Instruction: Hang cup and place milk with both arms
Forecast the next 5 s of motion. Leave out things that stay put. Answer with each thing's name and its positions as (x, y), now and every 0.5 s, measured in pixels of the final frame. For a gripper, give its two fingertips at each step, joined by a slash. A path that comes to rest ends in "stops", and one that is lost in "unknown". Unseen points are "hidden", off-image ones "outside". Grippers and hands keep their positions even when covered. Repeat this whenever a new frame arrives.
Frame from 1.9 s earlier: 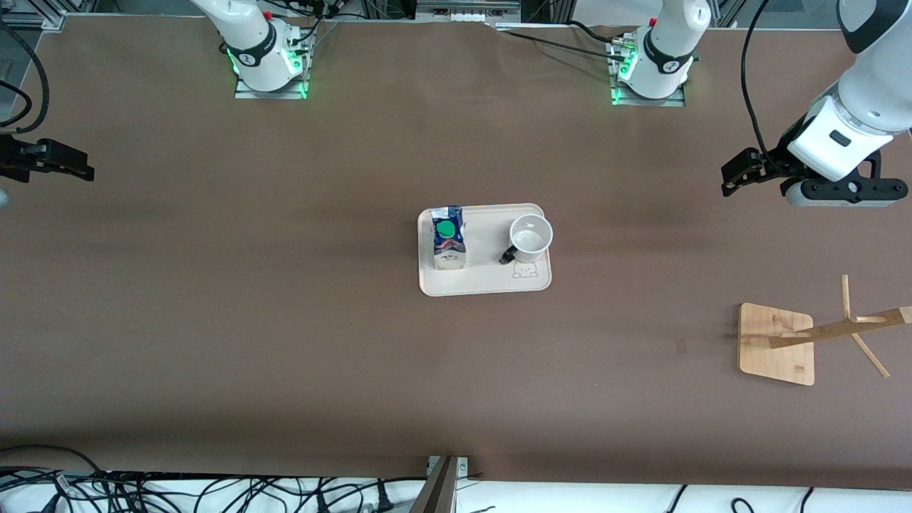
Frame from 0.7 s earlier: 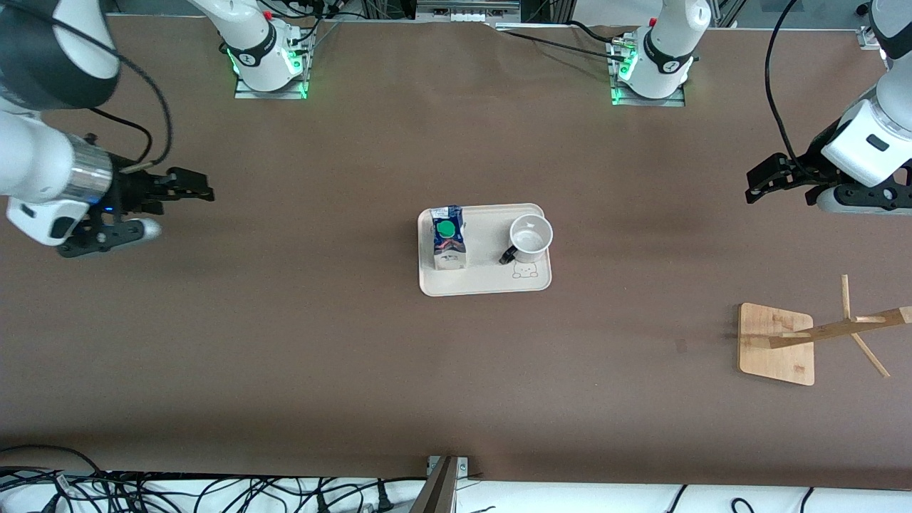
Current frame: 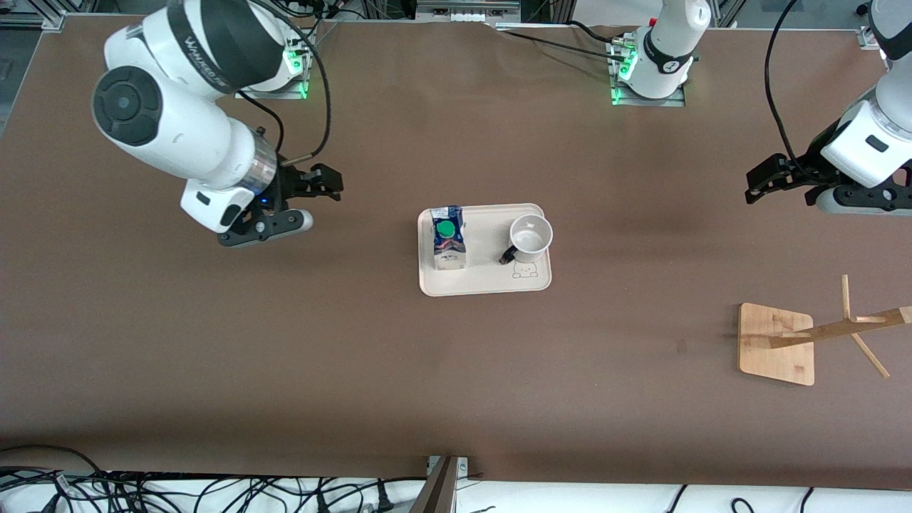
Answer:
blue and white milk carton: (449, 238) (449, 238) (449, 238) (449, 238) (449, 238) (449, 238) (449, 238) (450, 240) (450, 242) (372, 236) (302, 234)
robot's left gripper: (749, 198)/(804, 200) (749, 199)/(804, 200) (749, 199)/(804, 201) (749, 199)/(804, 201) (749, 199)/(804, 201) (750, 199)/(804, 201) (749, 200)/(803, 202) (745, 202)/(799, 204) (746, 202)/(800, 205) (717, 201)/(770, 207) (596, 179)/(641, 198)
robot's right gripper: (286, 209)/(334, 197) (347, 205)/(394, 198) (403, 200)/(449, 199) (421, 209)/(465, 210) (422, 221)/(463, 222) (425, 224)/(466, 225) (429, 224)/(469, 225) (439, 227)/(459, 227) (439, 228)/(460, 228) (385, 204)/(409, 205) (239, 213)/(263, 214)

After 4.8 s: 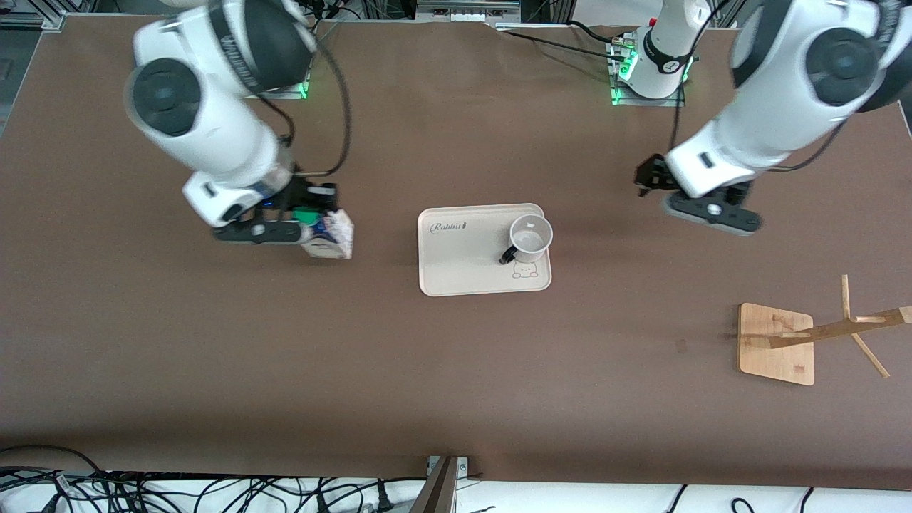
blue and white milk carton: (325, 232) (268, 236) (210, 239) (213, 250) stops
white smiley cup with black handle: (529, 238) (529, 238) (529, 238) (529, 238) (532, 240) (572, 249) (664, 263) (751, 272) (790, 281) (829, 291) (848, 302)
robot's left gripper: (642, 191)/(691, 206) (554, 186)/(592, 210) (522, 201)/(544, 234) (515, 200)/(534, 232) (521, 215)/(528, 227) (544, 229)/(546, 232) (639, 239)/(642, 241) (765, 248)/(769, 249) (801, 257)/(805, 258) (825, 269)/(829, 271) (828, 273)/(849, 280)
robot's right gripper: (298, 212)/(323, 212) (171, 210)/(193, 211) (176, 234)/(197, 235) (183, 247)/(203, 247) (187, 251)/(213, 252) (163, 237)/(203, 237) (91, 207)/(139, 206) (62, 201)/(114, 200) outside/(65, 182) (27, 184)/(88, 181) (33, 172)/(93, 169)

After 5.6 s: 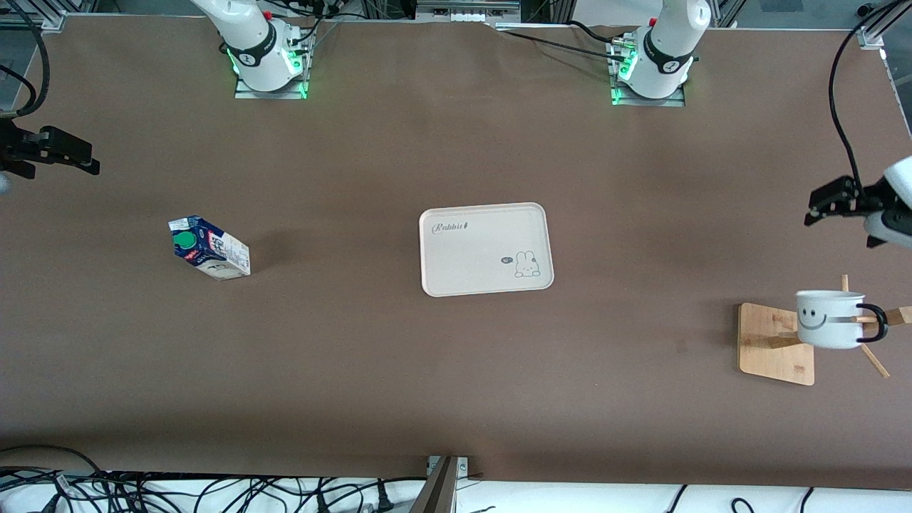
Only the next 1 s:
robot's left gripper: (808, 219)/(865, 240) (775, 167)/(830, 183) (762, 172)/(816, 185)

